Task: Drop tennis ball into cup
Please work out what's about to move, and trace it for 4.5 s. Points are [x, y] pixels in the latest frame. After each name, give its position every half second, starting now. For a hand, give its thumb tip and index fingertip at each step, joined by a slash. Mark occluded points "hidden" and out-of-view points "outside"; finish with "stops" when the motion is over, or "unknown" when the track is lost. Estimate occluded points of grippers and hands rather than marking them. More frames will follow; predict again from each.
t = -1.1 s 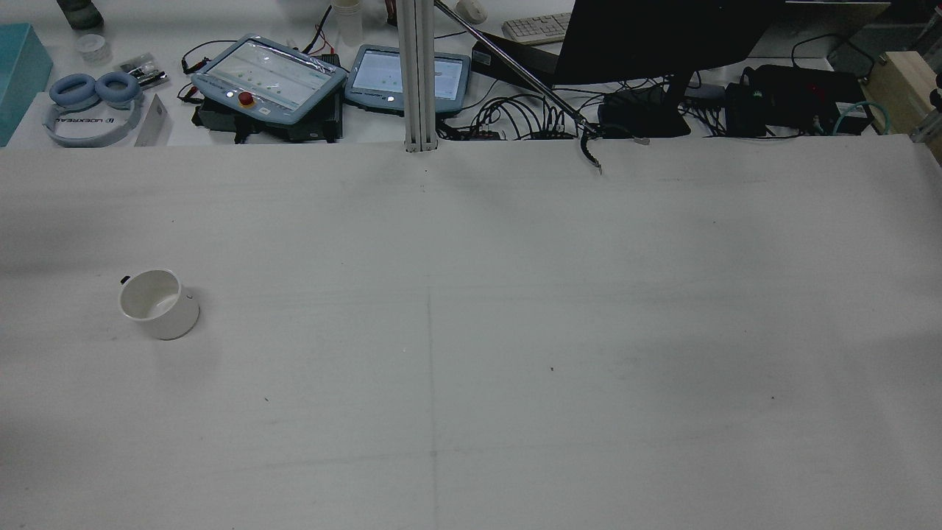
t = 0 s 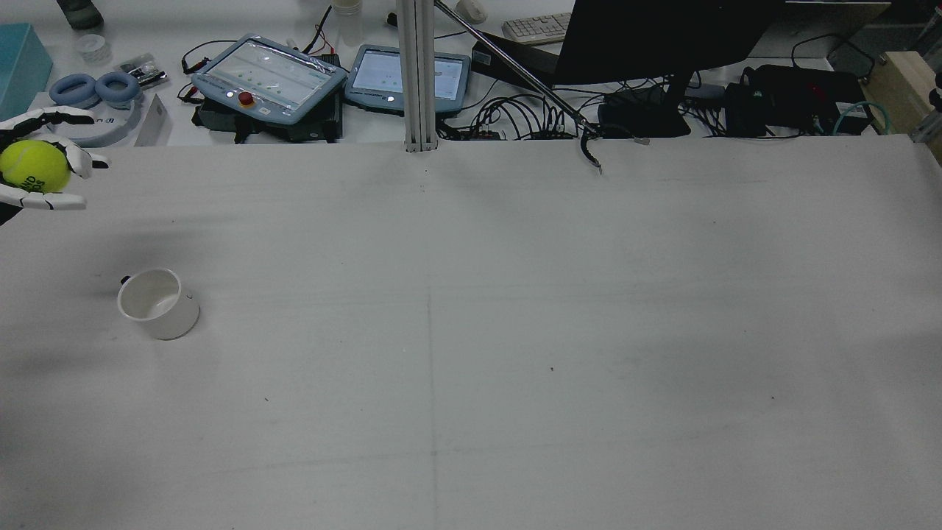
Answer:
yellow tennis ball: [34, 168] [68, 191] [103, 214] [126, 234] [131, 243] [146, 264] [164, 293] [167, 302] stops
robot hand: [84, 202]/[94, 119] [114, 227]/[128, 144] [144, 251]/[162, 169] [166, 273]/[185, 191] [170, 284]/[189, 199] [163, 291]/[183, 196] [155, 293]/[176, 193] outside outside outside

